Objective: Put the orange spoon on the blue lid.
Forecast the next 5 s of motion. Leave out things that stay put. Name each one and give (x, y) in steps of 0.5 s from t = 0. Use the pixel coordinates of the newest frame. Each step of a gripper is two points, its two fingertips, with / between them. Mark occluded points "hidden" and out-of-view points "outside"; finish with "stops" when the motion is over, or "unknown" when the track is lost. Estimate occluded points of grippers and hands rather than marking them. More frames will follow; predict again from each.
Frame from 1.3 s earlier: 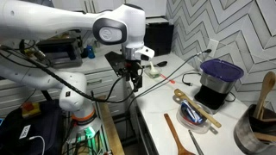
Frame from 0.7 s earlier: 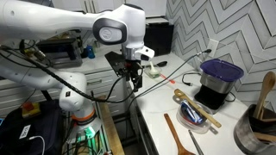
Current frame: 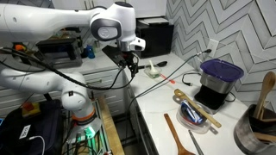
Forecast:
gripper: (133, 78)/(125, 70) (134, 72)/(125, 66) (135, 71)/(127, 65) (149, 65)/(145, 58) (164, 63)/(163, 57) (169, 68)/(172, 62) (167, 68)/(171, 62) (168, 74)/(172, 69) (166, 77)/(169, 73) (166, 80)/(170, 76) (169, 80)/(169, 79)

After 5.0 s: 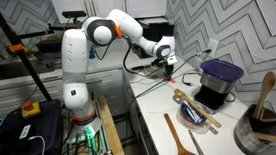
orange plastic spoon: (168, 78) (170, 72) (191, 59) (214, 46) (232, 36) (224, 50) (225, 58) (235, 60) (232, 65) (228, 67) (227, 68)
gripper: (169, 80)/(169, 79) (171, 75)/(172, 74) (173, 51)/(174, 49) (205, 30)/(205, 28) (235, 37)/(237, 35) (228, 51)/(230, 50) (229, 61)/(231, 60) (238, 63)/(240, 62) (234, 68)/(235, 67) (228, 69)/(233, 66) (232, 48)/(242, 38)

